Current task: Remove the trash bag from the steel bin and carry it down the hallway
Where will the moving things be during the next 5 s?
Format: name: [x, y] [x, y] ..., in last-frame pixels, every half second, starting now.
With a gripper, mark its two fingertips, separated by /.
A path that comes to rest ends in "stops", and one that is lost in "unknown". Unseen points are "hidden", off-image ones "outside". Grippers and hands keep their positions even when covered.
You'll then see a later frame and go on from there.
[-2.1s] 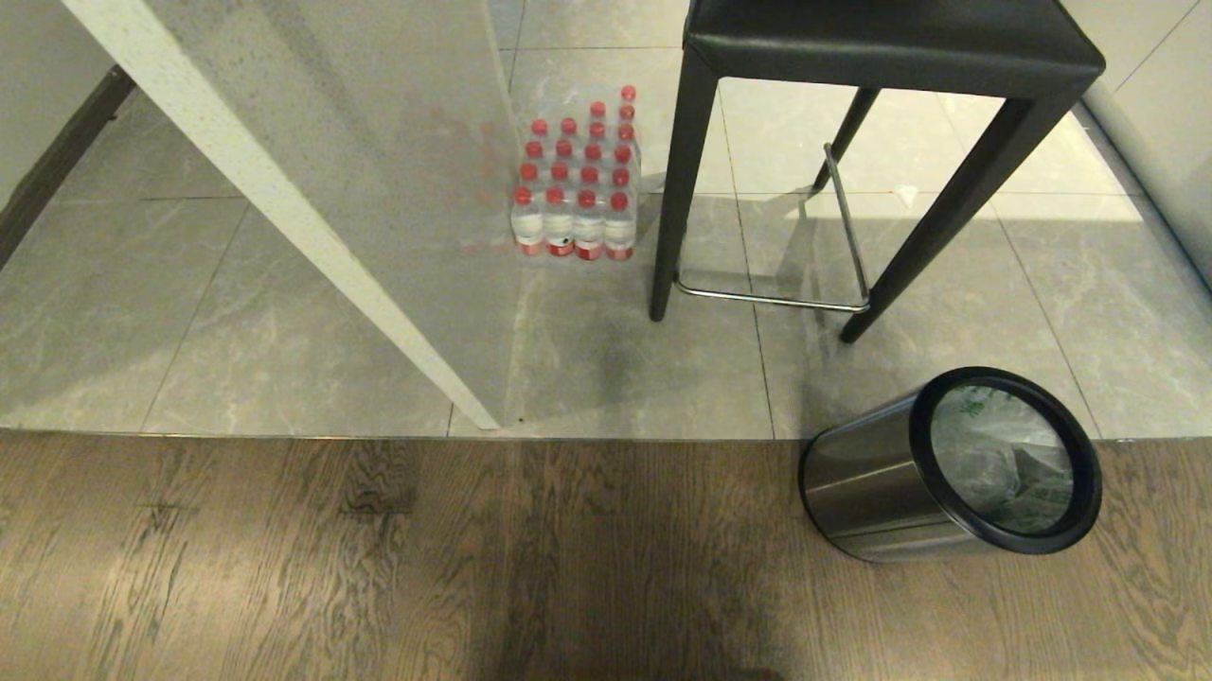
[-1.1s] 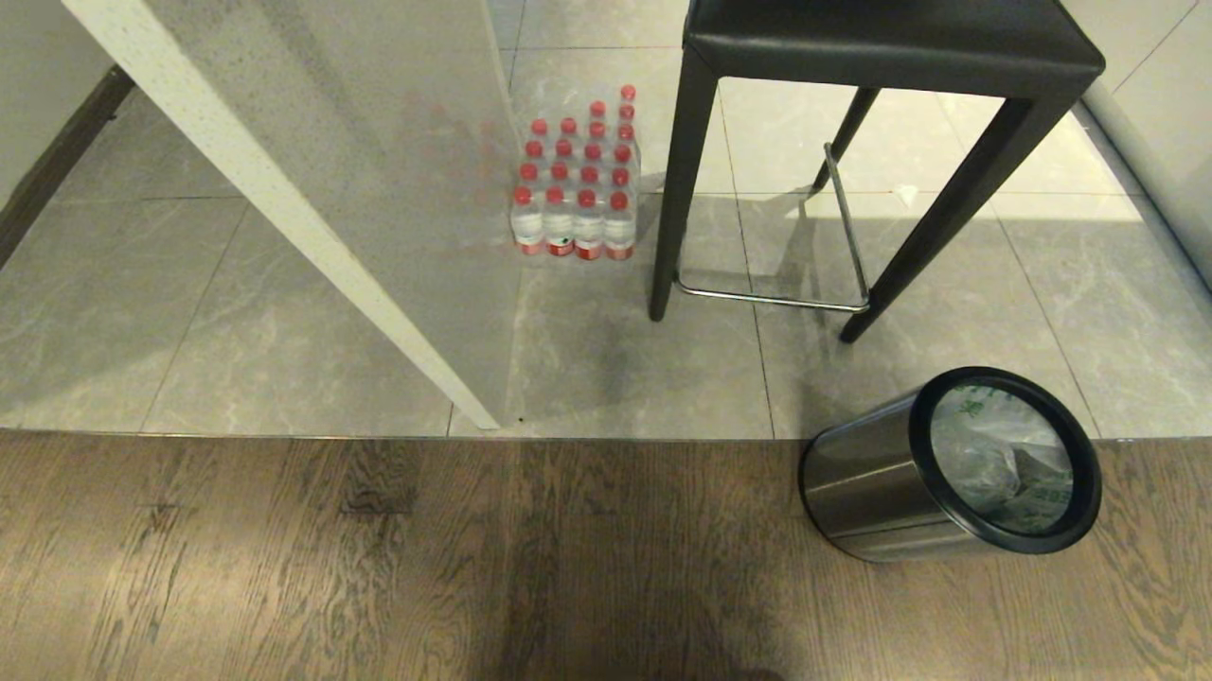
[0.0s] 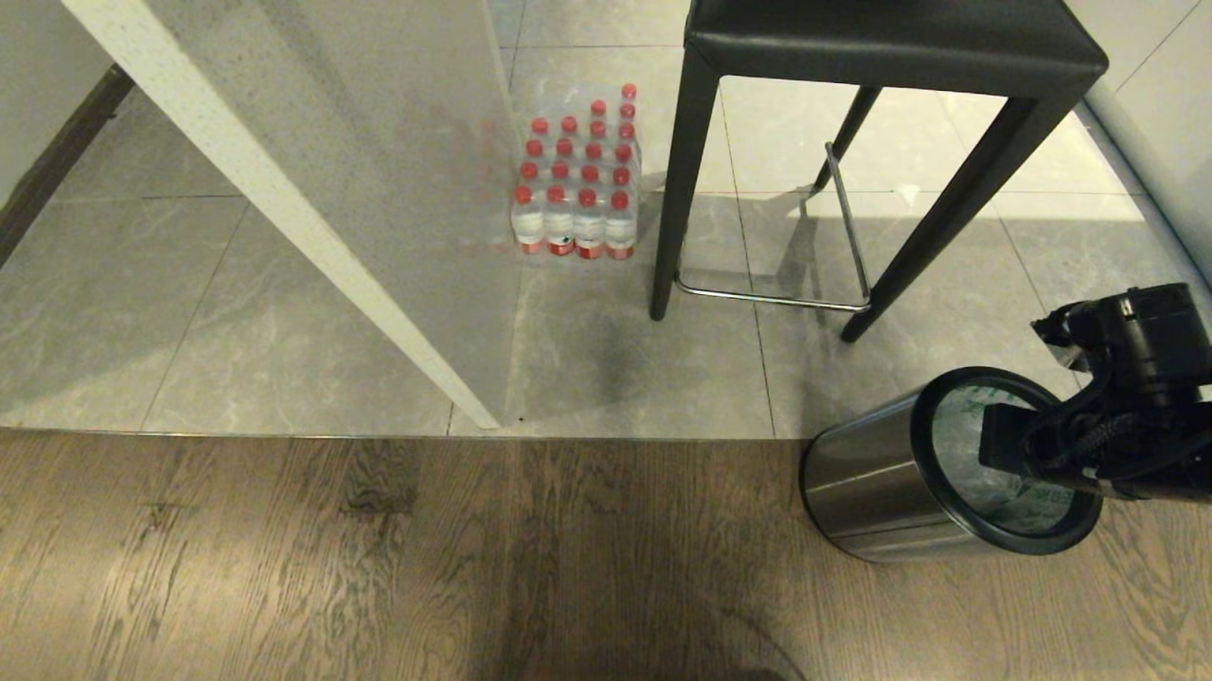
steel bin outer sleeve with black rim: [951, 467] [951, 467] [951, 467] [951, 467] [951, 467] [951, 467] [951, 467] [954, 470] [971, 482] [989, 495] [1043, 492]
inner bin with black base: [941, 471] [941, 471] [941, 471] [941, 471] [941, 471] [941, 471] [941, 471] [941, 474] [938, 490] [936, 506] [936, 511]
white trash bag with green print: [1000, 460] [1000, 460] [1000, 460] [1000, 460] [1000, 460] [1000, 460] [1000, 460] [1000, 464] [1002, 483] [1003, 503] hidden
robot's right gripper: [998, 438]/[1000, 439] [955, 460]/[957, 461] [940, 463]/[942, 464] [949, 453]/[952, 454] [924, 443]/[989, 461] [897, 440]/[983, 464] [868, 432]/[956, 459] [879, 439]/[929, 454] [914, 438]/[934, 444] [961, 427]/[983, 432] [1051, 410]/[1078, 415]

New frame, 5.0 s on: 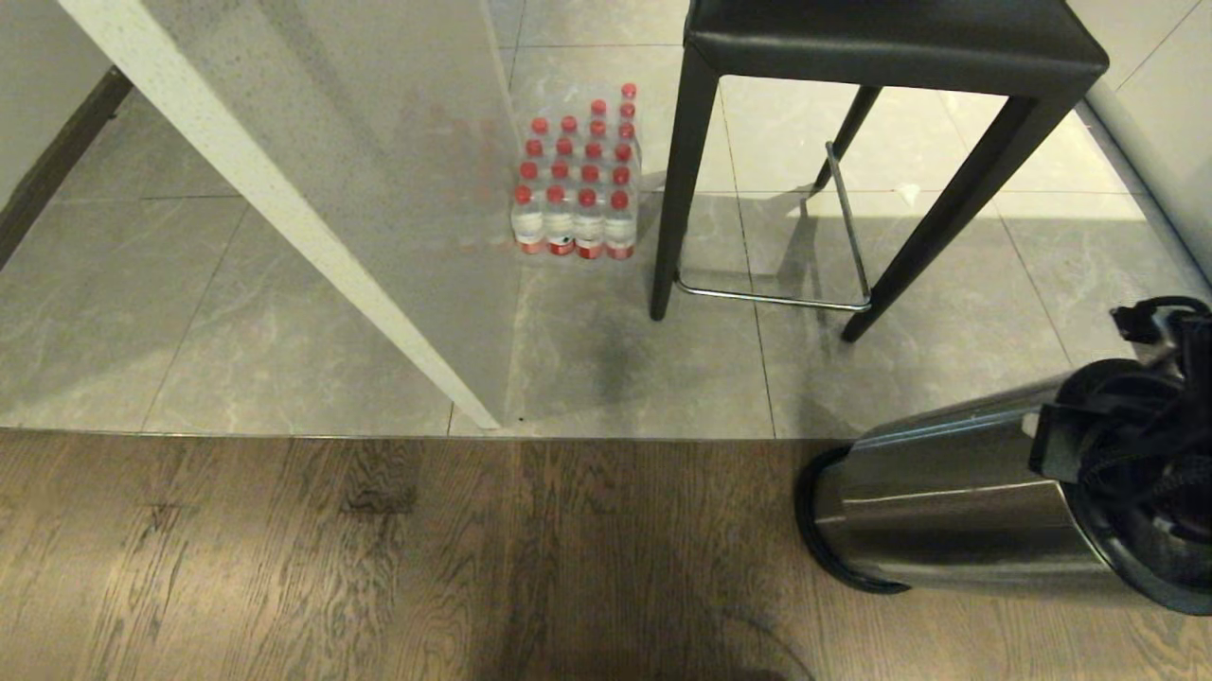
steel bin outer sleeve with black rim: [1043, 492] [1089, 498] [1125, 503] [1156, 532] [1172, 570] [1169, 599] [1173, 586] [1160, 583] [1141, 574] [1137, 567] [1132, 578]
robot's right gripper: [1051, 410]/[1078, 415] outside outside outside outside outside outside outside outside outside outside

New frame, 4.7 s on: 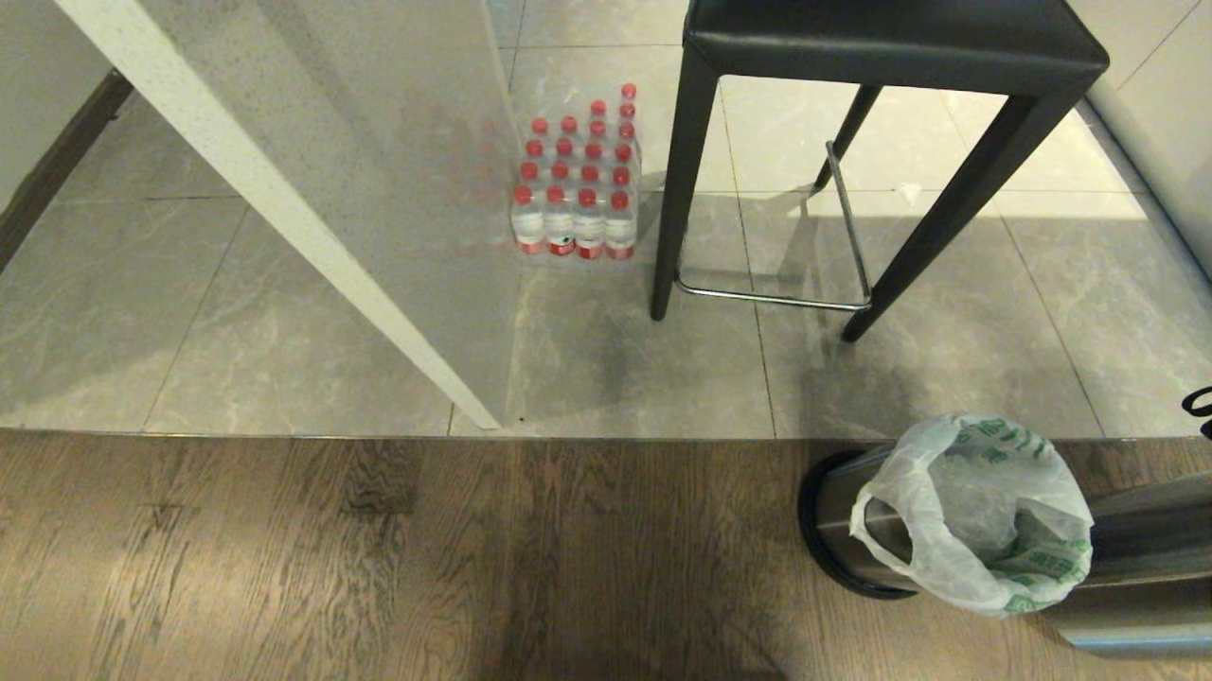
robot's right gripper: outside outside outside outside [1166, 589]/[1170, 590] [1010, 543]/[1040, 543] [958, 567]/[1046, 559] [865, 524]/[959, 520] [878, 521]/[977, 517] [908, 522]/[952, 520] [942, 522]/[945, 521]

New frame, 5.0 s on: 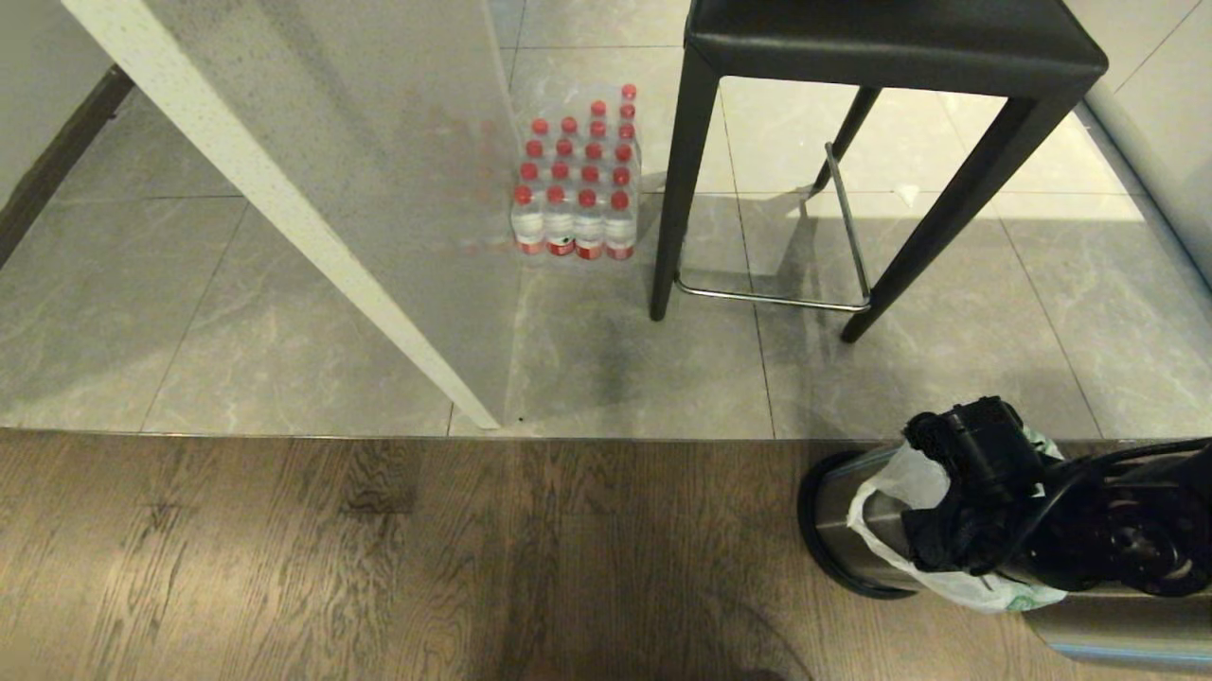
inner bin with black base: [939, 516] [939, 516] [939, 516] [939, 516] [939, 516] [939, 516] [954, 542] [946, 538] [933, 547] stops
white trash bag with green print: [973, 515] [973, 515] [973, 515] [973, 515] [973, 515] [973, 515] [986, 540] [985, 538] [965, 547] stops
robot's right gripper: [942, 522]/[945, 521] [1007, 503]/[1010, 503] [1053, 503]/[1056, 503] [945, 510]/[1011, 501] [895, 514]/[983, 507] [881, 512]/[951, 508] [919, 512]/[922, 512] [936, 517]/[939, 516] [964, 520]/[967, 519] [977, 507]/[979, 507] [948, 531]/[951, 531]

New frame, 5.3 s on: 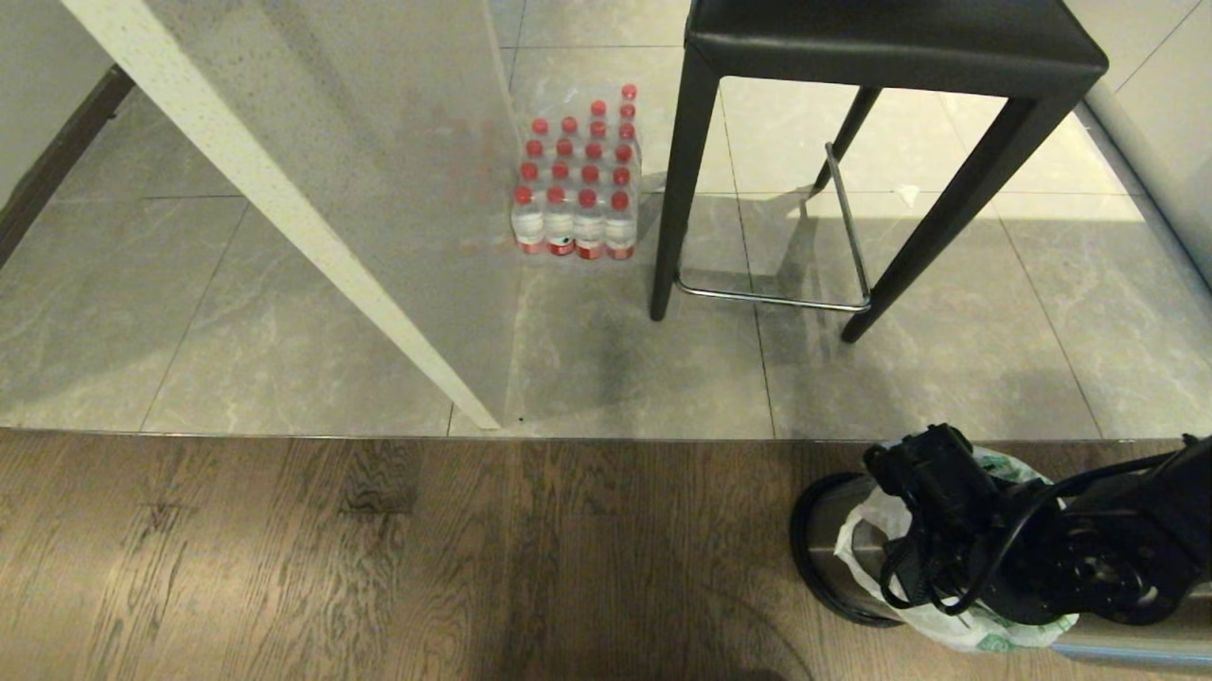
robot's right gripper: [933, 535]/[936, 534] [903, 541]/[922, 533] [884, 534]/[951, 507] [871, 548]/[951, 511] [858, 533]/[938, 492] [876, 517]/[960, 478] [895, 500]/[988, 465] [924, 506]/[1027, 471] [957, 512]/[1070, 479] [975, 523]/[1096, 504] [944, 519]/[1063, 508]

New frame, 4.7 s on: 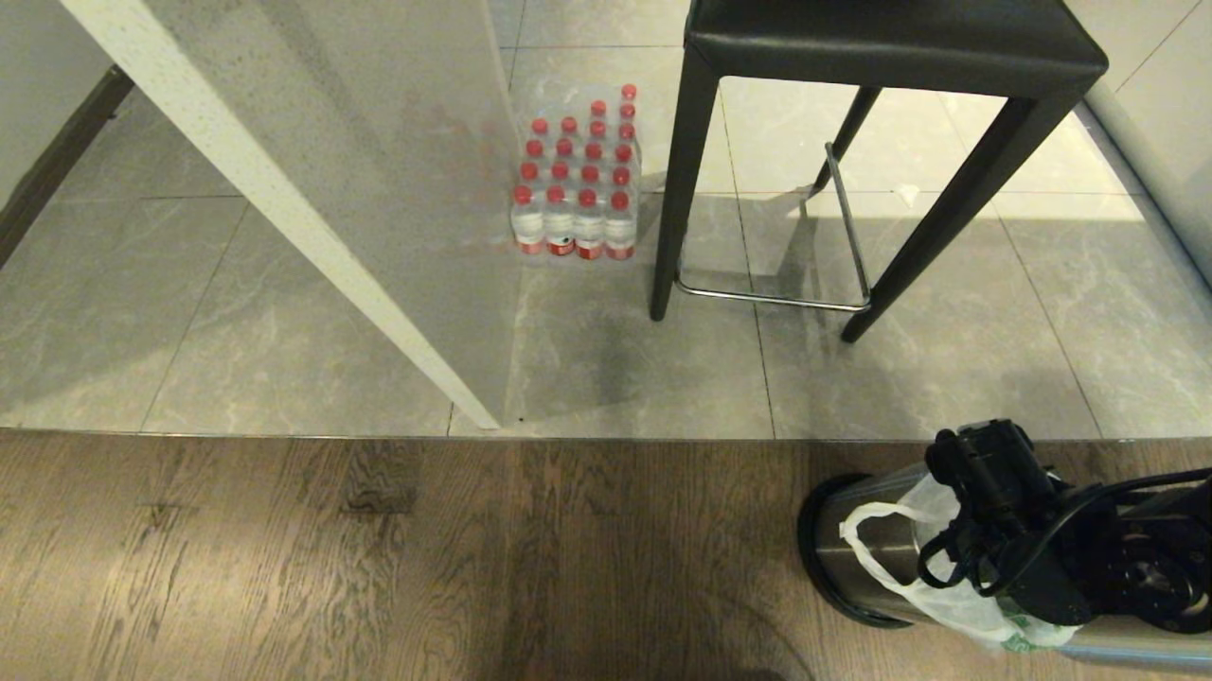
robot's right gripper: [964, 524]/[1085, 509] [952, 528]/[1072, 517] [973, 540]/[1094, 530] [1011, 534]/[1138, 529] [1003, 528]/[1131, 522] [942, 539]/[1063, 533] [914, 539]/[1026, 531] [922, 544]/[1034, 535] [936, 543]/[1051, 533] [948, 552]/[1066, 542] [960, 563]/[1080, 552]

